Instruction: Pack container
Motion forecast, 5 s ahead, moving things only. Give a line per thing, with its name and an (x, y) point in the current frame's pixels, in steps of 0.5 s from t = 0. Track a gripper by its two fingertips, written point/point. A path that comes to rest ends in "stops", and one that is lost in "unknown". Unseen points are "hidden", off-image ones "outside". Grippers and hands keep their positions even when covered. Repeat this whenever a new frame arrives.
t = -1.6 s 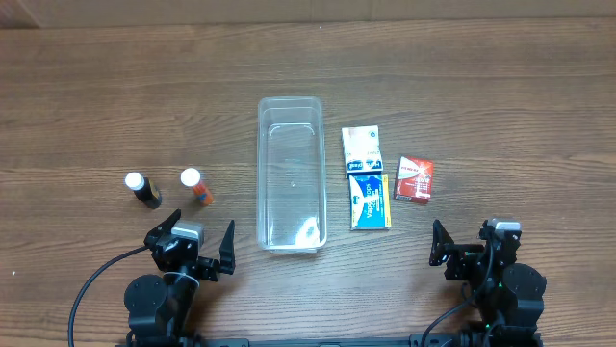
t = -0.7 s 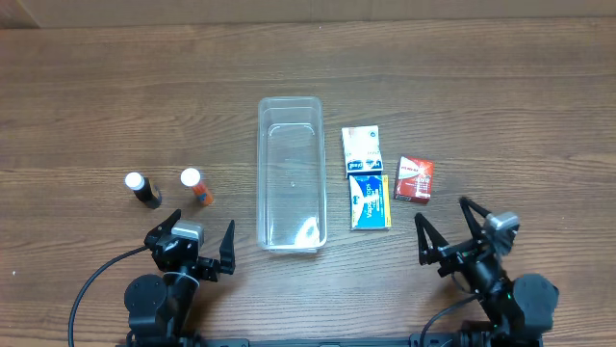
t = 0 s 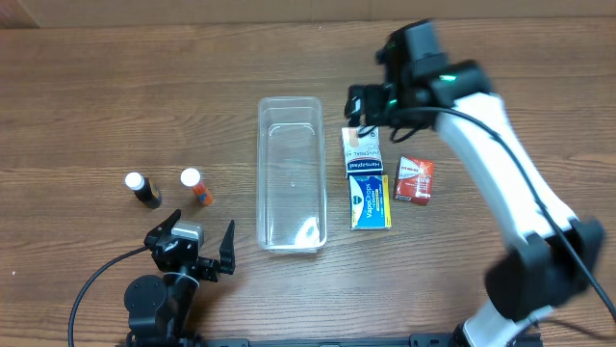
white Hansaplast box: (362, 150) (334, 150) (305, 149) (277, 148) stops
blue and yellow VapoDrops box: (370, 201) (370, 202) (370, 203) (370, 203) (371, 203) (357, 196) (283, 176) (279, 198) stops
red medicine box: (414, 179) (414, 179) (414, 179) (414, 179) (414, 179) (414, 179) (414, 179) (414, 179) (415, 181) (361, 170) (274, 148)
right gripper: (353, 122)/(387, 120) (321, 130)/(357, 129) (288, 137)/(327, 137) (256, 145)/(297, 145) (370, 140)/(412, 140) (336, 199)/(378, 195) (263, 180)/(303, 177) (314, 175)/(358, 177) (399, 155)/(440, 162) (343, 170)/(379, 171) (325, 118)/(356, 120)

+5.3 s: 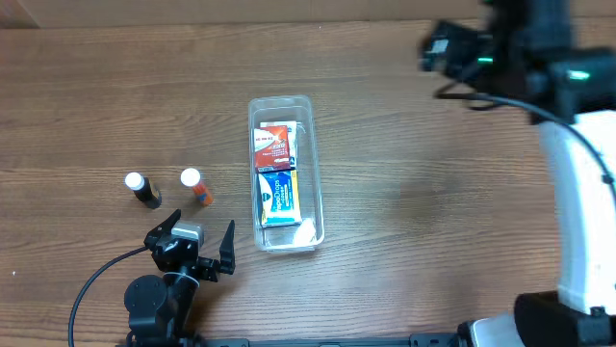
dark bottle with white cap: (143, 190) (143, 190) (143, 190) (146, 197) (190, 110) (271, 126) (311, 131) stops
left gripper: (179, 210)/(232, 221) (130, 197)/(192, 200) (123, 187)/(149, 166) (130, 195)/(147, 179) (185, 118)/(189, 98) (263, 125)/(278, 122) (291, 130)/(312, 135) (250, 144)/(277, 147) (209, 158)/(241, 159) (185, 174)/(216, 173) (186, 186)/(206, 185)
right gripper: (424, 63)/(449, 73) (457, 72)/(480, 83) stops

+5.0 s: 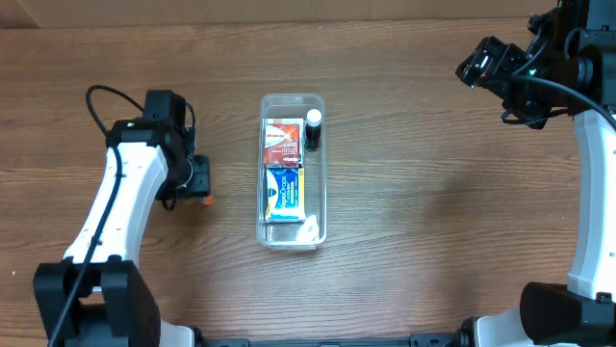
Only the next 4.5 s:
orange tube with white cap: (197, 187) (238, 137) hidden (316, 153) (320, 150) stops
left gripper: (186, 186)/(206, 185) (220, 135)/(242, 138) (306, 144)/(327, 152) (301, 138)/(330, 143) (156, 184)/(218, 189) (139, 213)/(201, 216) (162, 236)/(215, 235) (169, 244)/(220, 245) stops
right gripper: (461, 73)/(484, 85) (461, 73)/(484, 85) (461, 73)/(484, 85) (461, 73)/(484, 85) (461, 73)/(484, 85) (461, 73)/(484, 85) (461, 73)/(484, 85) (463, 98)/(493, 108) (464, 196)/(521, 201) (444, 202)/(493, 205)

